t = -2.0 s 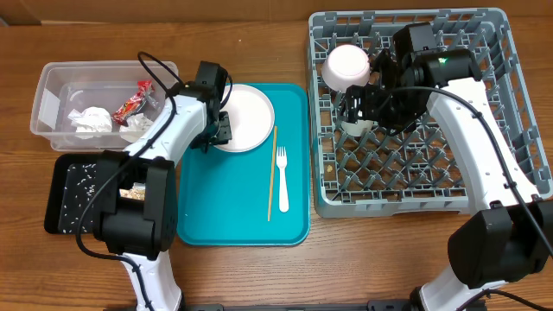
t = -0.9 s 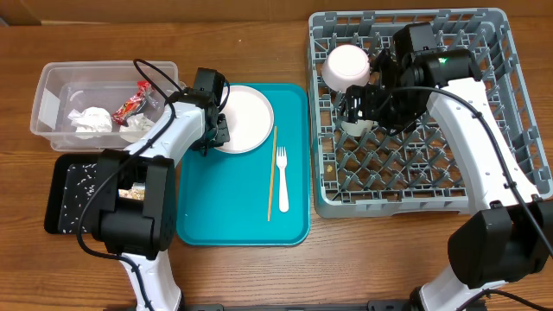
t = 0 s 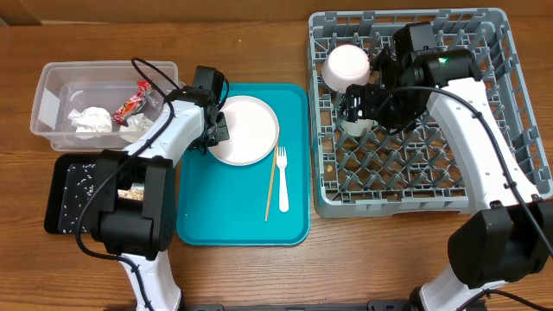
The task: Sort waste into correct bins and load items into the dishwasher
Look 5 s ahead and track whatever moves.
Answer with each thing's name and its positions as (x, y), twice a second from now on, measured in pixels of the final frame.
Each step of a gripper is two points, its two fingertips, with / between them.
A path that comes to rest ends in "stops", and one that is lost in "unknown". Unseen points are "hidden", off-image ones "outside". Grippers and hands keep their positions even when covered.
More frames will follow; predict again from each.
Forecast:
pale pink plate: (244, 130) (243, 134) (236, 118) (244, 127) (253, 137) (259, 140) (261, 138) (266, 139) stops
robot's left gripper: (206, 140)/(206, 140) (205, 142)/(205, 142) (196, 122)/(196, 122) (198, 132)/(198, 132) (209, 149)/(209, 149) (214, 145)/(214, 145) (214, 141)/(214, 141) (219, 141)/(219, 141) stops
robot's right gripper: (340, 116)/(379, 121) (340, 116)/(379, 120) (340, 118)/(378, 123) (327, 121)/(360, 125) (306, 131)/(338, 126) (304, 127)/(335, 122) (300, 128)/(324, 124) (285, 134)/(321, 124) (296, 130)/(312, 126) (297, 130)/(311, 127) (298, 134)/(310, 131)

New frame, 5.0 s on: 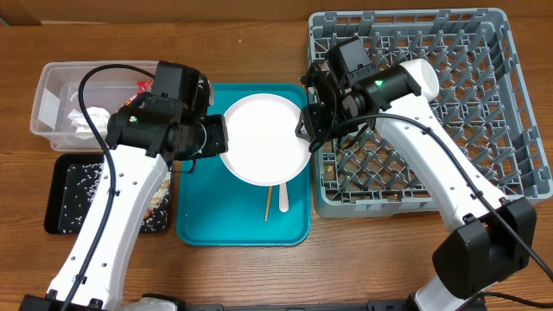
pale pink plate: (266, 139) (266, 140) (266, 140) (266, 140) (266, 142) (283, 128) (347, 96) (425, 82) (447, 86) (442, 88) (428, 87)
robot's left gripper: (219, 141)/(219, 141) (219, 141)/(219, 141) (219, 141)/(219, 141) (219, 141)/(219, 141) (219, 141)/(220, 141) (205, 138)/(238, 134) (200, 140)/(243, 134) stops
robot's right gripper: (298, 134)/(310, 131) (300, 137)/(311, 133) (301, 135)/(309, 133) (302, 134)/(312, 131) (307, 132)/(307, 132) (313, 129)/(313, 129) (393, 80)/(393, 80) (485, 92)/(485, 92) (500, 100)/(500, 100) (450, 98)/(450, 98) (437, 93)/(438, 93)

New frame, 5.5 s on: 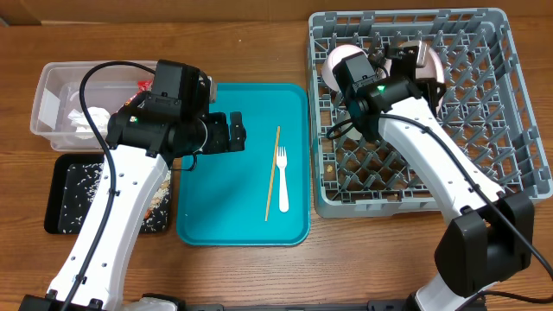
pale pink plate: (415, 86) (417, 86) (411, 97) (409, 101) stops
robot's left gripper: (200, 140)/(243, 134) (200, 140)/(243, 134) (200, 140)/(243, 134) (200, 140)/(243, 134) (200, 140)/(243, 134) (200, 140)/(243, 134) (196, 138)/(240, 131) (157, 135)/(199, 119) stops
robot's right gripper: (444, 91)/(444, 91) (447, 91)/(448, 91) (432, 104)/(432, 104) (412, 105)/(443, 104) (359, 87)/(395, 86) (299, 139)/(320, 137) (267, 164)/(281, 161) (267, 161)/(282, 158) (261, 173)/(283, 168) (263, 179)/(277, 175) (277, 175)/(288, 173)

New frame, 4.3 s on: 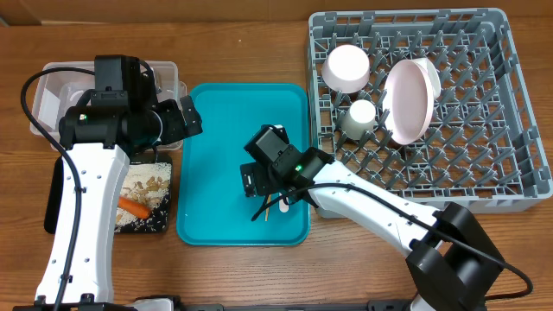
wooden chopstick: (272, 174) (272, 174) (272, 174) (272, 174) (272, 174) (272, 174) (272, 174) (272, 174) (272, 174) (271, 174) (259, 172)
robot's right gripper: (249, 179)/(287, 170) (275, 178)/(289, 176) (277, 174)/(287, 173) (273, 166)/(283, 165) (275, 163)/(285, 163) (282, 165)/(290, 165) (285, 174)/(293, 173) (284, 173)/(291, 172) (280, 172)/(288, 171) (277, 175)/(285, 175) (270, 174)/(288, 174)

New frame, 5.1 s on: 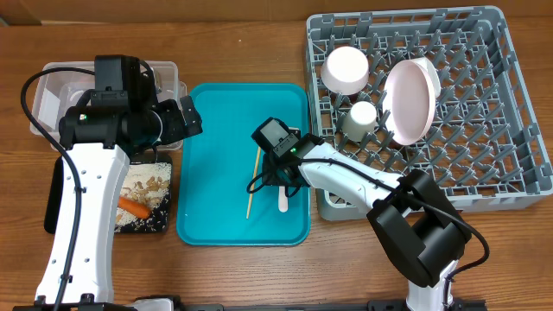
white plastic fork: (282, 179) (279, 179) (282, 176) (316, 158) (350, 140) (395, 121) (396, 126) (393, 129) (389, 131) (384, 135) (381, 139)
robot's right gripper: (272, 174)/(286, 174) (276, 175)/(282, 175) (283, 172)/(284, 172) (281, 154)/(281, 154) (345, 133)/(345, 132) (398, 114)/(398, 114) (396, 120)/(396, 120) (387, 120)/(387, 120) (385, 122)/(385, 122) (380, 125)/(389, 124) (385, 127)/(387, 126)

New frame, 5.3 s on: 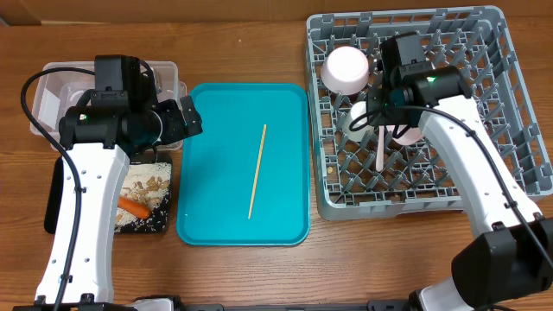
robot's right gripper: (382, 112)/(385, 111) (385, 103)/(385, 103) (385, 108)/(385, 108) (387, 107)/(387, 107) (383, 113)/(383, 113) (381, 112)/(381, 112) (379, 119)/(379, 119) (386, 106)/(386, 106) (307, 115)/(307, 115) (247, 143)/(266, 145) (236, 150)/(279, 159)

